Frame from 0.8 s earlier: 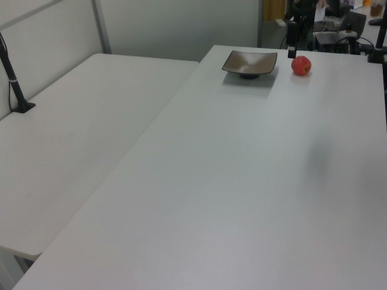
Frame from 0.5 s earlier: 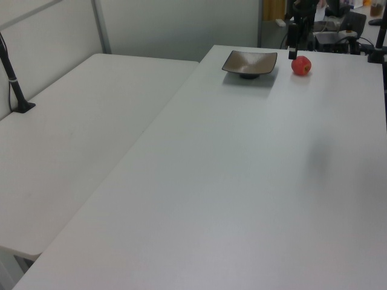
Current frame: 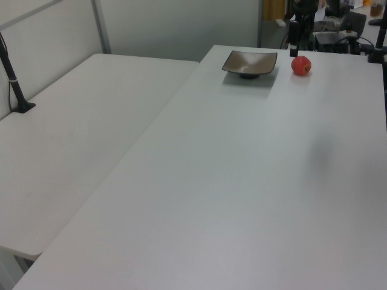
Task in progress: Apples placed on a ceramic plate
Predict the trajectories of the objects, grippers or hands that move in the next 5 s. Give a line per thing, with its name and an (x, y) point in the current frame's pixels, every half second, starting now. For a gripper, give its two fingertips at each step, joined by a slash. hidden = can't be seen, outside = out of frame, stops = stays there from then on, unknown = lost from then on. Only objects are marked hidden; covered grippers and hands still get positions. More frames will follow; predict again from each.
red apple: (301, 66) (301, 66) (301, 66) (301, 66) (301, 66) (301, 66) (301, 66) (301, 62) (296, 45) (278, 48) (258, 57)
gripper: (304, 47)/(294, 57) (313, 34)/(299, 41) (310, 36)/(294, 42) (308, 41)/(291, 46) (308, 53)/(290, 58) (313, 55)/(297, 62) (311, 61)/(294, 67) (307, 59)/(295, 64) (303, 37)/(290, 41) (280, 40)/(268, 43) (270, 54)/(258, 58)

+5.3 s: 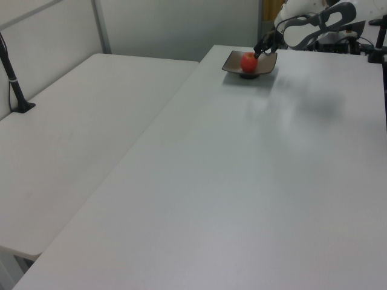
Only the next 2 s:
gripper: (272, 52)/(256, 57) (281, 50)/(264, 56) (296, 38)/(282, 46) (305, 33)/(292, 43) (303, 37)/(293, 46)

